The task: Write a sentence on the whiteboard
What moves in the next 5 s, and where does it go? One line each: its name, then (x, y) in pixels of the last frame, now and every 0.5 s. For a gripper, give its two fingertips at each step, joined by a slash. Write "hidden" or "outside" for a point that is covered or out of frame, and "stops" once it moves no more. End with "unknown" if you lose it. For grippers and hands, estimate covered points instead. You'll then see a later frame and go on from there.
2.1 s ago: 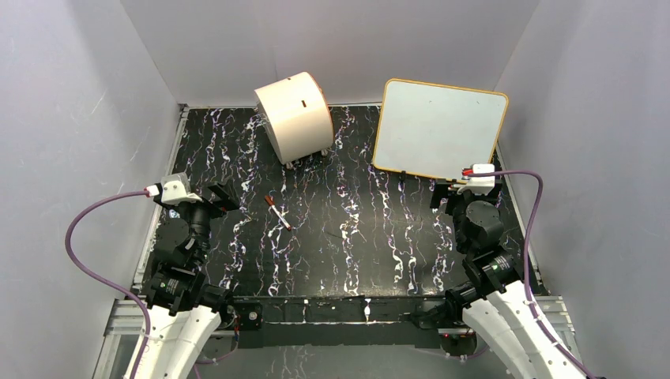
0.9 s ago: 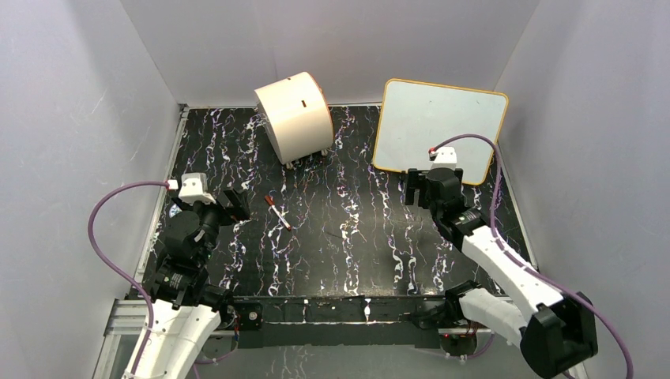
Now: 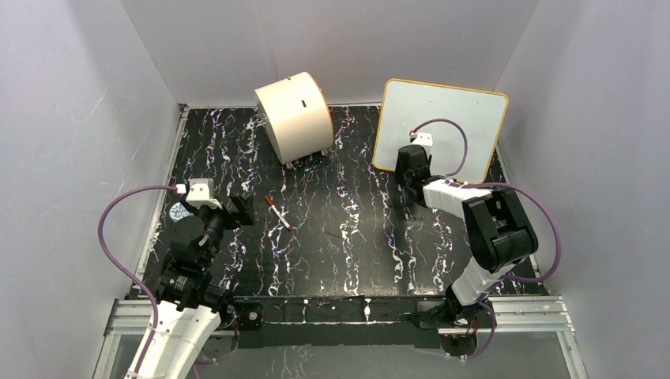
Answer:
yellow-framed whiteboard: (439, 131) (439, 131) (430, 140) (399, 158) (372, 171) (356, 179) (352, 183) stops
robot's left gripper: (220, 194)/(251, 193) (222, 193)/(253, 193) (223, 193)/(254, 194) (222, 194)/(252, 193) (214, 195)/(245, 190) (212, 198)/(243, 191) (212, 197)/(244, 189) (224, 202)/(253, 190) (243, 203)/(267, 192) (254, 201)/(277, 192) (262, 203)/(275, 198)
robot's right gripper: (401, 173)/(415, 175) (403, 172)/(406, 173) (396, 183)/(400, 183) (372, 208)/(376, 208) (351, 223)/(355, 222) (341, 233)/(344, 232) (337, 237)/(343, 236) (336, 228)/(354, 223) (362, 217)/(390, 211) (381, 207)/(414, 202) (392, 203)/(425, 199)

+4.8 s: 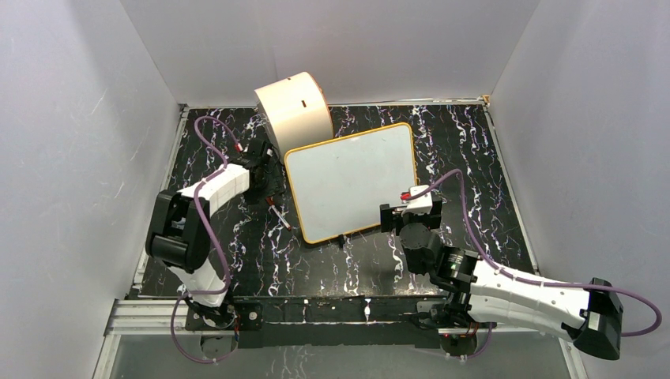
white marker: (278, 214) (278, 214) (268, 218) (267, 225) (263, 220) (277, 209) (293, 197) (306, 187) (313, 187) (321, 186) (322, 185)
red marker cap: (269, 200) (269, 200) (265, 204) (265, 210) (260, 205) (270, 192) (283, 178) (293, 168) (300, 168) (307, 169) (308, 170)
robot's left gripper: (259, 201)/(278, 194) (264, 205)/(274, 201) (265, 207)/(267, 206) (264, 212)/(266, 212) (259, 208)/(261, 207) (257, 184)/(259, 182) (273, 172)/(275, 170) (296, 170)/(297, 169) (304, 172)/(305, 170) (312, 173)/(312, 172) (313, 174)/(313, 172)
robot's right gripper: (388, 204)/(421, 199) (392, 202)/(426, 199) (391, 203)/(424, 199) (387, 207)/(420, 201) (371, 213)/(401, 200) (344, 216)/(371, 196) (329, 215)/(352, 194) (322, 206)/(341, 192) (319, 196)/(332, 188) (320, 191)/(328, 186) (325, 187)/(327, 186)

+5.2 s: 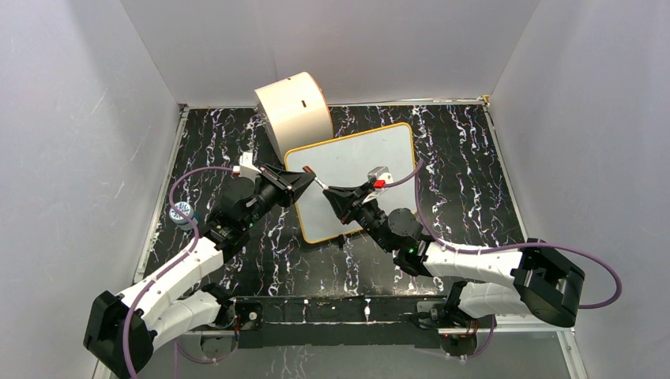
white marker: (322, 185) (335, 175) (347, 183) (346, 196) (345, 204) (346, 206) (347, 209) (352, 202) (364, 192) (376, 186) (384, 186)
red marker cap: (308, 171) (318, 163) (331, 176) (329, 191) (326, 202) (326, 205) (324, 209) (309, 199) (297, 189) hidden hidden
robot's left gripper: (313, 175)/(313, 173) (295, 177)/(307, 172) (294, 170)/(313, 185) (321, 180)/(330, 203) (332, 201)/(333, 211) (333, 206)/(332, 213) (331, 212)/(331, 214) (318, 203)/(318, 205) (285, 180)/(287, 181) (264, 191)/(266, 191) (262, 200)/(264, 200)
robot's right gripper: (325, 188)/(327, 187) (336, 179)/(338, 177) (350, 184)/(352, 182) (352, 198)/(353, 196) (351, 204)/(352, 202) (347, 205)/(347, 202) (347, 208)/(347, 205) (360, 203)/(361, 200) (371, 193)/(372, 190) (384, 189)/(386, 186) (392, 189)/(394, 186)

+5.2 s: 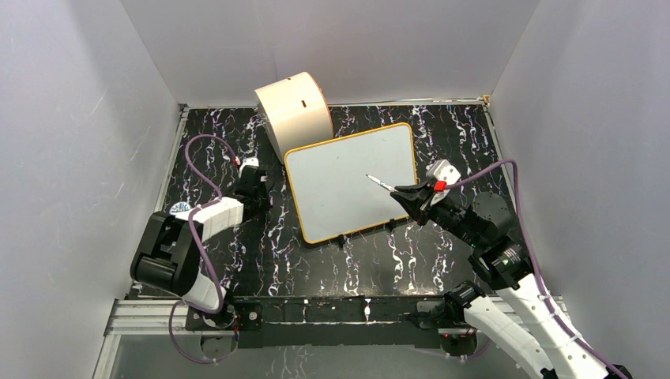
white marker: (386, 186) (386, 187) (384, 187) (383, 182) (379, 176) (370, 176) (361, 178) (354, 180) (345, 180) (338, 185) (331, 191)
robot's left gripper: (260, 204)/(262, 203) (254, 204)/(265, 202) (234, 180)/(263, 173) (234, 164)/(264, 162) (251, 157)/(279, 154) (277, 144)/(296, 146) (294, 148)/(305, 152) (301, 151)/(304, 153) (302, 156)/(302, 156) (300, 162)/(300, 162) (299, 163)/(299, 163)
robot's right gripper: (392, 190)/(394, 188) (392, 190)/(394, 188) (390, 190)/(392, 188) (386, 182)/(389, 180) (381, 176)/(383, 174) (375, 175)/(377, 174) (362, 180)/(364, 179) (352, 180)/(354, 178) (346, 181)/(349, 179) (338, 187)/(341, 185) (335, 195)/(337, 193)

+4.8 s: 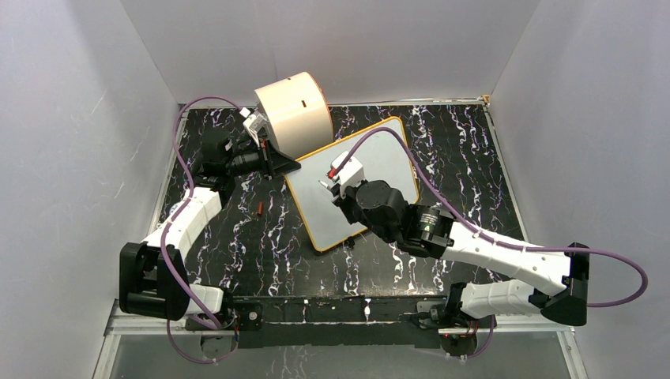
white marker: (333, 189) (328, 194) (320, 196) (315, 195) (314, 193) (312, 192) (308, 193) (306, 193) stops
robot's right gripper: (335, 193)/(337, 191) (330, 197)/(333, 195) (325, 202)/(327, 200) (320, 202)/(323, 200) (322, 197)/(325, 195) (321, 198)/(324, 196) (316, 198)/(318, 196) (316, 198)/(319, 195) (315, 196)/(317, 194) (312, 195)/(314, 193) (309, 194)/(312, 192)

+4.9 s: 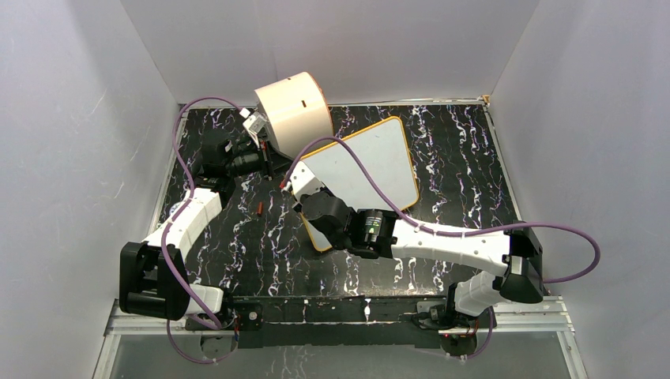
robot's right gripper: (310, 194)/(313, 192) (308, 194)/(310, 191) (306, 194)/(308, 192) (309, 201)/(311, 199) (312, 209)/(314, 206) (311, 201)/(313, 199) (310, 201)/(312, 199) (310, 200)/(313, 198) (313, 198)/(315, 196) (317, 196)/(319, 195) (320, 195)/(322, 193)

